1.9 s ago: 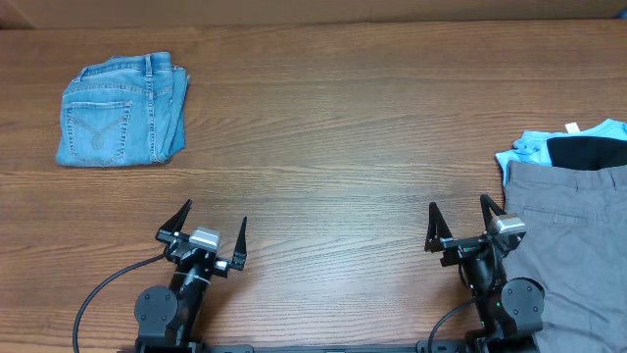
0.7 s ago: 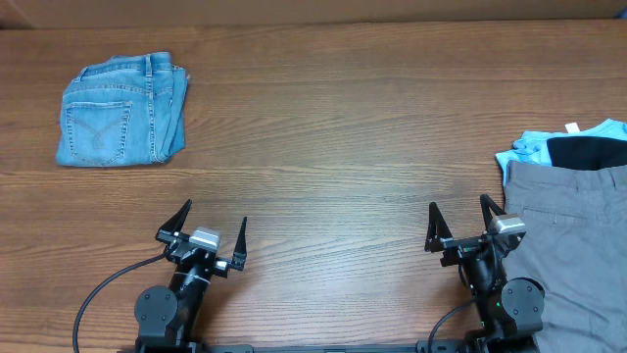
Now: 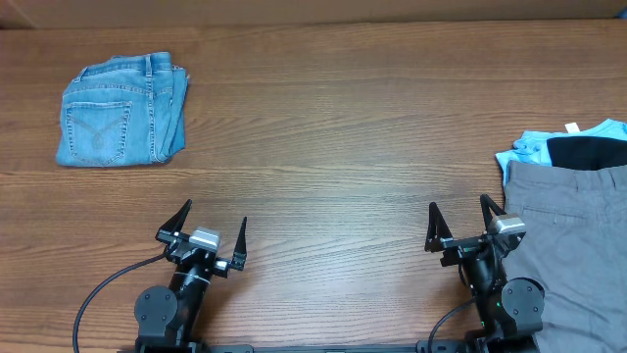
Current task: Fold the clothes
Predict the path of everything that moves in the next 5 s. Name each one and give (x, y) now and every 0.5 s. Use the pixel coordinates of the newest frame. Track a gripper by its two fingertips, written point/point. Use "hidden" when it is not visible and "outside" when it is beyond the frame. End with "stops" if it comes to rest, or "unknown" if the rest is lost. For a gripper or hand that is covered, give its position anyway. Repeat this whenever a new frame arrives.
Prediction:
gray shorts: (578, 257) (578, 257) (578, 257) (578, 257) (578, 257) (578, 257) (578, 257) (578, 257) (578, 257) (578, 257) (561, 239)
robot's left gripper: (193, 201)/(244, 218) (193, 201)/(244, 218) (193, 201)/(244, 218) (196, 202)/(247, 219) (164, 187)/(226, 204) (176, 138)/(234, 147) (196, 162)/(246, 164) (199, 167)/(248, 168) stops
robot's right gripper: (433, 204)/(482, 197) (433, 204)/(481, 197) (420, 212)/(463, 197) (419, 206)/(461, 199) (404, 181)/(443, 178) (462, 131)/(508, 157) (500, 147)/(534, 174) (499, 163)/(527, 181) (508, 168)/(530, 182) (517, 173)/(523, 177) (536, 154)/(536, 154)

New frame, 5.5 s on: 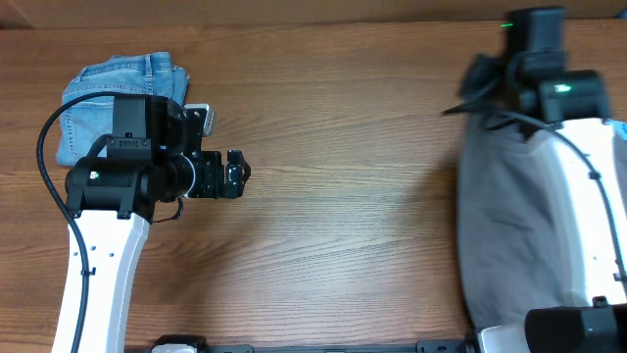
gray shorts: (545, 222) (492, 212) (483, 215) (483, 215) (481, 215) (478, 215) (353, 198) (328, 198) (328, 198) (328, 198) (314, 195)
robot's left gripper: (199, 170)/(248, 171) (193, 143)/(245, 146) (288, 128)/(327, 145) (333, 160)/(366, 177) (335, 164)/(356, 174) (331, 176)/(332, 176) (208, 148)/(209, 148) (154, 150)/(199, 145) (257, 96)/(285, 104) (299, 114)/(309, 117) (275, 117)/(290, 121)
robot's right gripper: (461, 86)/(462, 86) (345, 107)/(391, 106) (445, 69)/(498, 84) (466, 101)/(528, 119) (471, 107)/(535, 126) (478, 109)/(543, 130) (468, 103)/(532, 125) (480, 88)/(534, 119) (438, 84)/(484, 103) (459, 88)/(511, 108) (458, 94)/(511, 114)

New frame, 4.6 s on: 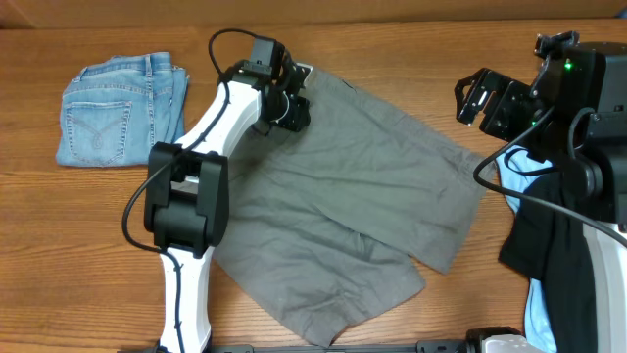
gray shorts: (328, 198) (311, 194) (287, 179) (282, 176) (282, 176) (282, 176) (313, 178) stops
robot's left gripper: (300, 118)/(309, 120) (260, 115)/(275, 118) (220, 89)/(238, 85) (211, 3)/(235, 1) (196, 25)/(236, 32) (189, 26)/(232, 34) (187, 26)/(234, 34) (186, 28)/(235, 36) (185, 27)/(236, 36) (161, 24)/(224, 38) (172, 40)/(231, 51)
robot's right gripper: (459, 92)/(511, 111) (458, 95)/(511, 115) (437, 103)/(485, 123) (416, 109)/(451, 121) (407, 162)/(440, 172) (409, 189)/(412, 190) (455, 162)/(472, 170) (452, 156)/(478, 170) (466, 144)/(494, 160) (439, 195)/(461, 210) (430, 207)/(432, 208)

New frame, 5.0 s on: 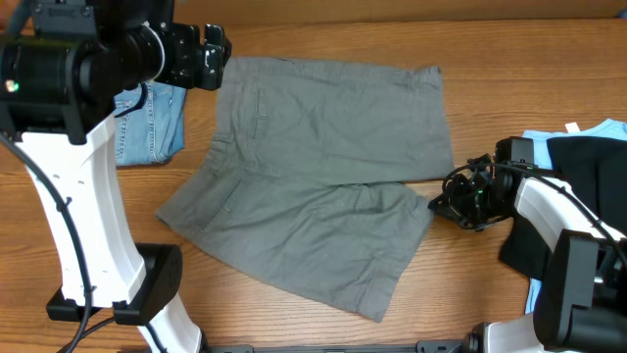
gray shorts: (313, 178) (333, 172) (333, 172) (333, 172) (333, 172) (333, 172) (333, 172) (336, 172) (343, 163) stops
robot's left gripper: (172, 40)/(231, 51) (174, 45)/(233, 55) (144, 46)/(215, 62) (144, 68)/(214, 82) (174, 142)/(230, 148) (178, 160)/(230, 163) (177, 157)/(229, 161) (176, 157)/(228, 161) (164, 177)/(217, 176) (194, 241)/(235, 231) (221, 260)/(239, 251)
robot's right gripper: (430, 207)/(432, 208) (453, 169)/(467, 182) (452, 184)/(471, 199) (417, 216)/(443, 229) (416, 273)/(440, 289) (412, 284)/(426, 297) (407, 293)/(423, 308) (420, 301)/(423, 304) (458, 262)/(458, 262) (459, 244)/(459, 244) (459, 242)/(459, 242)

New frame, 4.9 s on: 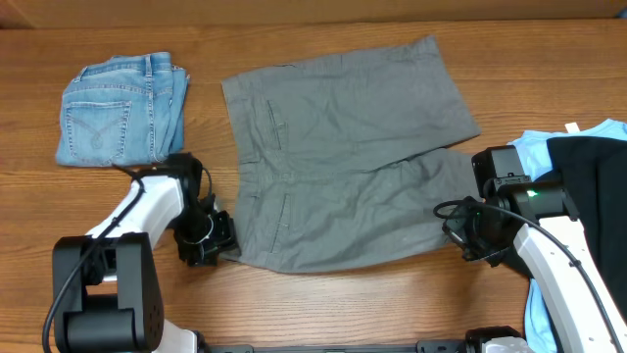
gray shorts: (345, 161) (347, 161) (341, 160) (339, 144) (337, 154) (334, 164) (331, 170) (331, 171) (333, 171) (337, 166) (341, 162)
robot's left gripper: (218, 263)/(240, 253) (231, 249)/(238, 245) (234, 270)/(234, 270) (207, 235)/(207, 235) (187, 237)/(187, 237) (182, 236)/(182, 235) (178, 233)/(178, 233) (180, 239)/(181, 239) (189, 234)/(189, 234) (188, 235)/(188, 235) (187, 223)/(187, 223)
robot's right gripper: (459, 242)/(459, 242) (459, 241)/(459, 241) (464, 216)/(464, 216) (492, 168)/(492, 168) (497, 168)/(497, 168) (474, 186)/(474, 186) (459, 167)/(459, 167) (467, 187)/(467, 187) (473, 184)/(474, 184) (479, 187)/(479, 187) (480, 173)/(480, 173)

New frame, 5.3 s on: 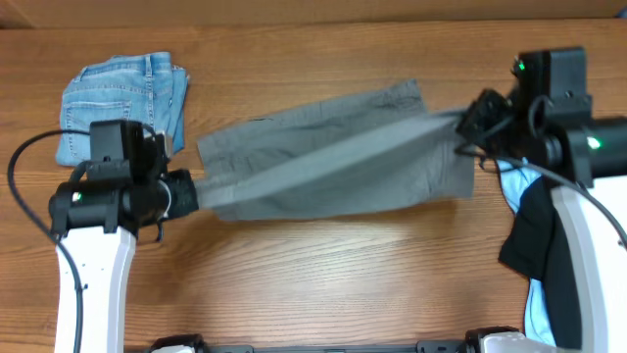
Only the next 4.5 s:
gray shorts: (343, 159) (337, 155) (333, 153) (333, 153) (337, 153) (344, 154) (349, 156) (348, 158) (344, 166) (341, 173)
robot's left gripper: (187, 192)/(188, 192) (199, 160)/(200, 159) (185, 167)/(226, 152) (187, 192)/(229, 179) (208, 187)/(245, 177) (208, 186)/(247, 177) (234, 159)/(237, 159) (255, 165)/(256, 165) (244, 181)/(247, 180) (213, 147)/(231, 144)
robot's right gripper: (466, 117)/(466, 117) (441, 102)/(441, 102) (422, 92)/(462, 111) (465, 137)/(490, 152) (441, 178)/(441, 178) (477, 185)/(485, 190) (466, 152)/(480, 162) (454, 173)/(455, 174) (452, 215)/(453, 215) (473, 176)/(475, 178)

